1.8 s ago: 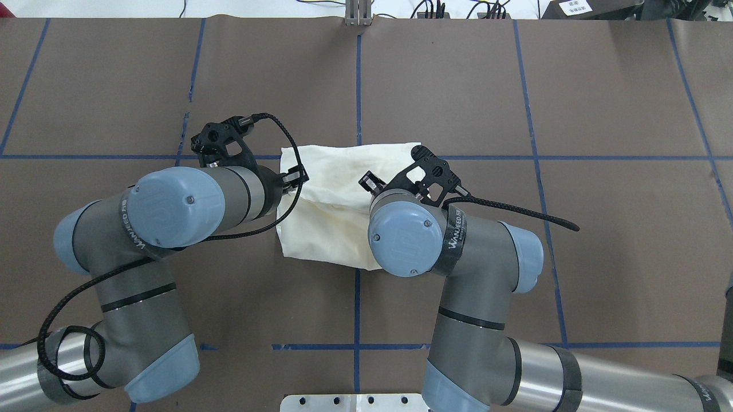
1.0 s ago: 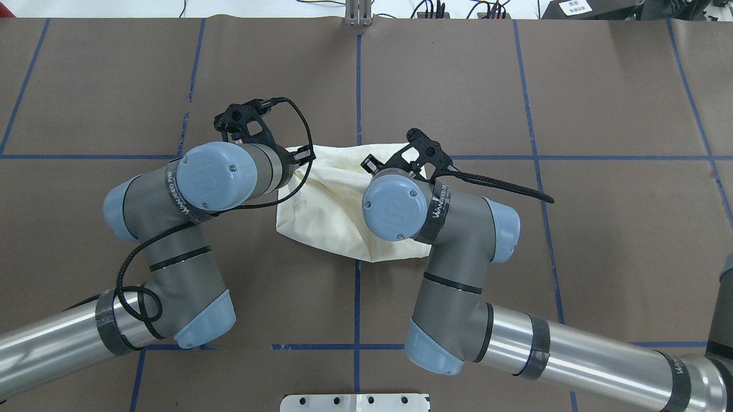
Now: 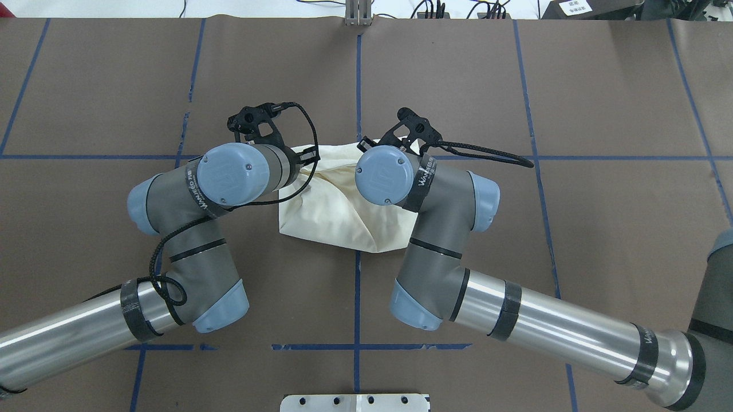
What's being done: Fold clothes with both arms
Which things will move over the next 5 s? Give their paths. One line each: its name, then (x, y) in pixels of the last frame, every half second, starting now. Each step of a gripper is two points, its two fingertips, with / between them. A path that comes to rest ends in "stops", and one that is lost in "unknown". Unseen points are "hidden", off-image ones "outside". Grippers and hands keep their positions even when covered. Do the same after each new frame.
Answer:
robot's left gripper: (298, 162)/(300, 161) (273, 153)/(310, 147) (256, 145)/(298, 140) (255, 145)/(297, 140) (258, 151)/(300, 147) (275, 187)/(312, 185) (292, 208)/(326, 205) (295, 209)/(324, 207) (295, 212)/(320, 210) (296, 227)/(313, 227) (306, 241)/(318, 241)
robot's right gripper: (387, 157)/(394, 163) (361, 144)/(396, 165) (363, 181)/(403, 190) (395, 153)/(433, 160) (429, 115)/(467, 123) (426, 106)/(465, 114) stops

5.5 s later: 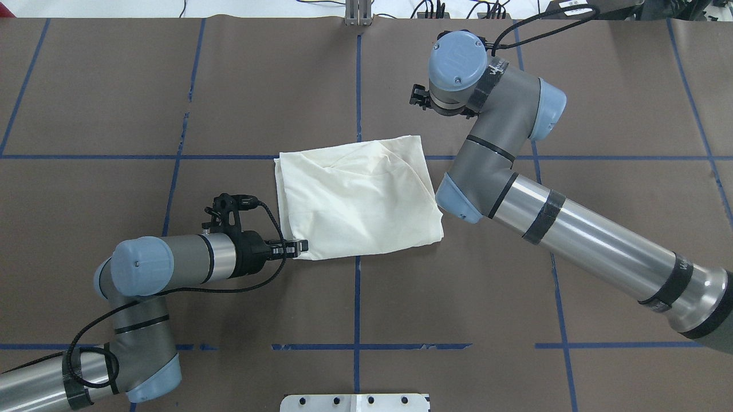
cream white garment: (359, 199) (353, 204) (347, 209) (346, 209) stops
robot's left gripper: (306, 244)/(307, 244) (299, 247)/(300, 247) (294, 253)/(295, 253) (291, 251)/(292, 251) (268, 231)/(281, 231) (277, 224)/(295, 219) (291, 239)/(309, 232) (285, 248)/(303, 242) (282, 249)/(300, 243) (270, 232)/(298, 222) (245, 206)/(284, 200)
robot's right gripper: (427, 106)/(466, 114) (427, 106)/(466, 114) (426, 106)/(465, 113) (425, 105)/(465, 113) (424, 104)/(464, 112) (423, 104)/(462, 112) (423, 104)/(462, 112) (423, 104)/(463, 112) (423, 104)/(463, 112) (423, 105)/(463, 112) (479, 97)/(522, 97)

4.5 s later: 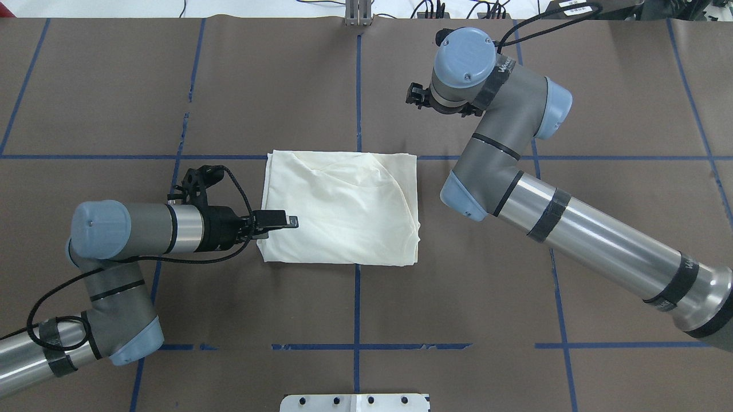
robot's left gripper: (270, 232)/(298, 223) (247, 207)/(286, 200) (111, 157)/(161, 169) outside outside outside outside outside stops
robot's right gripper: (423, 105)/(462, 112) (476, 97)/(518, 98) (617, 83)/(664, 73) outside outside outside stops

